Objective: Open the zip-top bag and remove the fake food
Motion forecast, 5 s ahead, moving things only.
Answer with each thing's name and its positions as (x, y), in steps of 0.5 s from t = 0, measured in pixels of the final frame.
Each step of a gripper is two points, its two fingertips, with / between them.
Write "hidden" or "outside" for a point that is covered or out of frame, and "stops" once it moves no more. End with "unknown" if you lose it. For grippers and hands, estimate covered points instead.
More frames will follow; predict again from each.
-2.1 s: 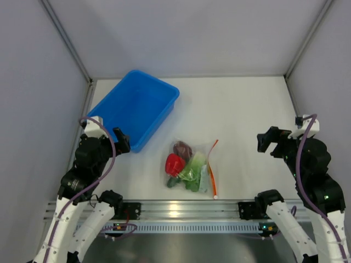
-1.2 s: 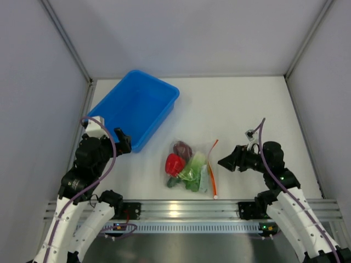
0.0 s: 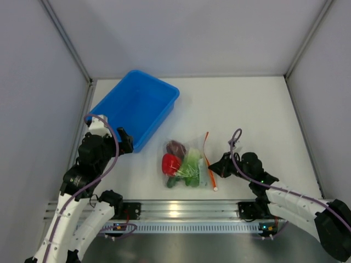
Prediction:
clear zip-top bag with orange zipper: (186, 163) (192, 159) (204, 156) (207, 155) (207, 157) (208, 162) (210, 164) (209, 166) (208, 164) (211, 164) (215, 167)
fake lettuce: (190, 167) (194, 166) (207, 159) (208, 157) (208, 158) (209, 162) (211, 164) (211, 165) (210, 164) (212, 164) (215, 165)
fake red pepper: (171, 164) (175, 164) (190, 164) (198, 166) (199, 167) (199, 170) (200, 173) (199, 173) (199, 172) (202, 174) (206, 179)
fake green cucumber: (175, 179) (181, 179) (199, 176) (210, 175) (212, 176) (212, 179) (214, 181) (214, 181) (216, 177) (220, 177) (226, 181)
dark purple fake fruit: (176, 150) (180, 150) (192, 148) (197, 150) (199, 153) (198, 157) (197, 159) (194, 159) (191, 158) (193, 160) (197, 162)
robot's left gripper: (111, 140)/(131, 137) (114, 140)/(134, 138) (128, 127)/(146, 128) (147, 126)/(163, 131) (174, 134)/(185, 148) (193, 129)/(197, 151) (207, 135)/(205, 155) (207, 153)/(207, 153) (205, 149)/(205, 149) (206, 149)/(206, 149) (208, 146)/(208, 146)
robot's right gripper: (209, 166)/(209, 166) (214, 159)/(214, 159) (216, 144)/(216, 143) (208, 141)/(208, 141) (208, 143)/(208, 142) (208, 147)/(208, 147) (208, 149)/(208, 149) (207, 147)/(207, 147) (220, 153)/(229, 144) (227, 159)/(237, 147) (225, 162)/(230, 154)

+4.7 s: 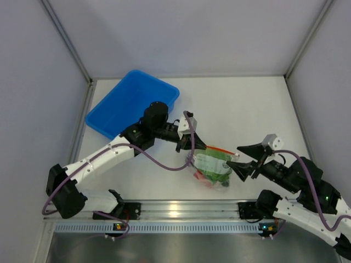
clear zip-top bag with orange zipper: (213, 165) (216, 168) (222, 170) (224, 171) (224, 172) (225, 170) (227, 168) (229, 166) (227, 165) (227, 169) (227, 172)
fake lettuce: (213, 164) (217, 165) (224, 169) (224, 171) (224, 172) (226, 170) (229, 168) (233, 166) (231, 166) (230, 170) (230, 173)
fake red pepper: (203, 176) (208, 180) (227, 186) (229, 188) (228, 188) (230, 187) (232, 187) (233, 186) (232, 186) (234, 188) (236, 189)
fake green cucumber: (222, 179) (229, 182) (241, 182) (241, 183) (241, 183) (243, 183) (246, 182) (249, 182) stops
dark purple fake fruit: (195, 161) (198, 163) (216, 179) (220, 184) (220, 185) (220, 182) (221, 179) (221, 176) (219, 176) (222, 181) (225, 185)
robot's left gripper: (206, 147)/(206, 147) (209, 147)/(209, 147) (209, 142)/(209, 147) (215, 141)/(213, 157) (223, 145)/(221, 156) (223, 150)/(223, 152) (215, 147)/(215, 149) (198, 144)/(198, 146) (189, 139)/(191, 146) (199, 134)/(199, 146) (205, 144)/(205, 154)
robot's right gripper: (227, 161)/(237, 148) (228, 160)/(230, 155) (227, 156)/(227, 156) (221, 155)/(221, 155) (219, 155)/(219, 155) (219, 155)/(219, 155) (223, 153)/(223, 153) (236, 149)/(236, 149) (236, 150)/(236, 150) (229, 157)/(229, 157) (229, 158)/(229, 158)

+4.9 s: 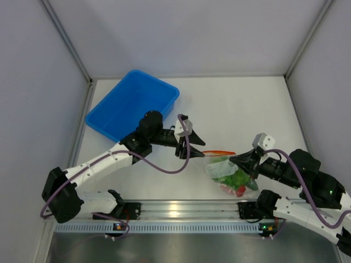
clear zip-top bag with orange zipper: (227, 172) (226, 173) (223, 170) (217, 162) (209, 152) (205, 136) (206, 134) (203, 137) (203, 139) (203, 139) (199, 138)
fake lettuce: (230, 173) (229, 173) (225, 170) (217, 161) (209, 151) (206, 137) (204, 136) (203, 138) (203, 140) (204, 143) (203, 143)
fake red pepper: (236, 188) (235, 189) (232, 186) (223, 176) (215, 160) (208, 128) (198, 126) (192, 130) (190, 132) (189, 131) (189, 129)
fake green cucumber: (250, 184) (249, 184) (244, 181) (234, 171) (222, 156) (210, 125) (203, 120) (196, 122) (195, 124) stops
dark purple fake fruit: (225, 185) (225, 186) (221, 183) (211, 175) (200, 161) (188, 135) (186, 140) (185, 149) (183, 152) (179, 149) (176, 146)
robot's left gripper: (205, 144)/(205, 154) (205, 141)/(205, 152) (208, 147)/(207, 157) (209, 153)/(209, 153) (207, 132)/(207, 132) (206, 119)/(206, 119) (204, 122)/(204, 122) (194, 121)/(194, 121) (200, 124)/(200, 124) (205, 124)/(205, 124) (211, 128)/(211, 128)
robot's right gripper: (229, 158)/(229, 158) (227, 159)/(227, 159) (228, 159)/(228, 159) (228, 155)/(228, 155) (226, 141)/(236, 137) (218, 140)/(230, 142) (225, 144)/(231, 146) (236, 126)/(240, 127) (225, 132)/(235, 132) (220, 135)/(229, 139) (207, 135)/(216, 142)

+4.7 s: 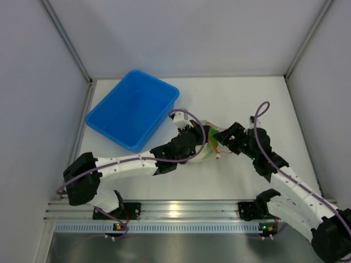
clear zip-top bag with orange zipper: (202, 139) (197, 138) (193, 137) (192, 134) (197, 130) (202, 128) (202, 128) (202, 127) (204, 127) (208, 130) (210, 133)
fake lettuce: (204, 144) (202, 143) (200, 142) (199, 139) (199, 135) (207, 133) (206, 132) (207, 130) (209, 129) (211, 132) (212, 136)
fake red pepper: (189, 130) (188, 127) (187, 125) (188, 121) (190, 117) (199, 115) (197, 115) (197, 113) (203, 113) (210, 115) (214, 119)
fake green cucumber: (197, 127) (197, 126) (197, 125) (196, 123) (196, 122) (202, 120) (201, 120) (200, 118) (201, 115) (204, 117) (207, 122)
dark purple fake fruit: (178, 148) (175, 145) (173, 142) (174, 137) (179, 132) (187, 129) (186, 128) (186, 127) (189, 125) (194, 126) (198, 130)
robot's left gripper: (208, 126)/(208, 126) (211, 129)/(211, 129) (207, 132)/(207, 132) (205, 139)/(205, 139) (199, 140)/(199, 140) (199, 138)/(199, 138) (203, 141)/(203, 141) (205, 144)/(205, 144) (204, 139)/(204, 139) (203, 127)/(203, 127) (197, 126)/(197, 126)
robot's right gripper: (214, 135)/(223, 141) (201, 137)/(212, 146) (193, 147)/(206, 156) (193, 143)/(204, 151) (201, 141)/(202, 141) (208, 140)/(212, 140) (208, 139)/(216, 140) (210, 136)/(214, 137) (211, 134)/(212, 133) (210, 138)/(211, 137) (218, 145)/(219, 144)

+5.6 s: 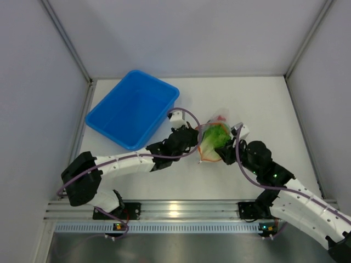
clear zip-top bag with orange zipper: (213, 137) (213, 143) (215, 142) (216, 143) (217, 148) (214, 145) (212, 141) (204, 141) (202, 142) (200, 142) (197, 142)
fake lettuce: (214, 141) (215, 143) (219, 140) (224, 132) (221, 125) (215, 119) (206, 104) (187, 78) (171, 88) (154, 97) (137, 107)
fake red pepper: (219, 123) (216, 140) (215, 143) (215, 147) (219, 151) (220, 147) (221, 142) (216, 141) (213, 141) (211, 142) (208, 142)
fake green cucumber: (210, 128) (213, 143) (214, 148) (217, 153) (224, 154) (219, 149) (218, 147) (212, 147) (209, 148) (207, 148) (205, 148)
dark purple fake fruit: (202, 134) (205, 148) (207, 150) (210, 151) (214, 156) (213, 156) (214, 157) (212, 159) (210, 159) stops
robot's left gripper: (196, 131)/(196, 131) (208, 130)/(208, 130) (204, 131)/(204, 131) (204, 141)/(204, 141) (209, 145)/(209, 145) (199, 142)/(199, 142) (198, 144)/(198, 144) (190, 146)/(190, 146) (184, 147)/(184, 147) stops
robot's right gripper: (216, 148)/(217, 147) (209, 150)/(210, 150) (220, 144)/(221, 143) (227, 136)/(228, 135) (220, 126)/(222, 126) (216, 123)/(217, 123) (206, 109)/(207, 109) (188, 85)/(189, 85) (159, 86)/(160, 86) (151, 102)/(156, 99) (161, 93)/(171, 89)

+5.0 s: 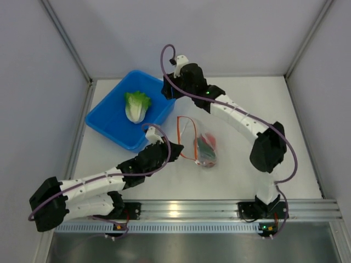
clear zip-top bag with orange zipper: (197, 142) (197, 142) (197, 141) (197, 142) (196, 142) (200, 142) (209, 146) (206, 149) (208, 151) (210, 151) (212, 151)
fake red pepper: (208, 142) (204, 142) (201, 141) (200, 142) (198, 143) (206, 140) (218, 146) (217, 152) (213, 148) (215, 147) (218, 147)
fake green cucumber: (205, 148) (203, 149) (201, 149) (200, 150) (198, 151) (201, 147) (210, 150) (207, 154) (205, 154) (207, 154) (209, 155)
dark purple fake fruit: (208, 160) (207, 160) (207, 159) (205, 160) (202, 162) (208, 160) (220, 160) (220, 162) (222, 163) stops
robot's left gripper: (182, 146)/(182, 146) (184, 141)/(184, 141) (185, 138)/(185, 138) (187, 138)/(187, 138) (179, 138)/(179, 138) (173, 141)/(173, 141) (180, 147)/(181, 146) (179, 134)/(185, 134) (198, 140)/(201, 140) (213, 149)/(214, 149) (211, 156)/(216, 157)
robot's right gripper: (161, 92)/(171, 88) (195, 109)/(206, 105) (198, 128)/(208, 124) (197, 129)/(205, 126) (220, 124)/(220, 124) (228, 119)/(229, 119) (227, 119)/(227, 119) (219, 129)/(219, 129) (221, 129)/(221, 129) (217, 127)/(217, 127) (220, 129)/(220, 129)

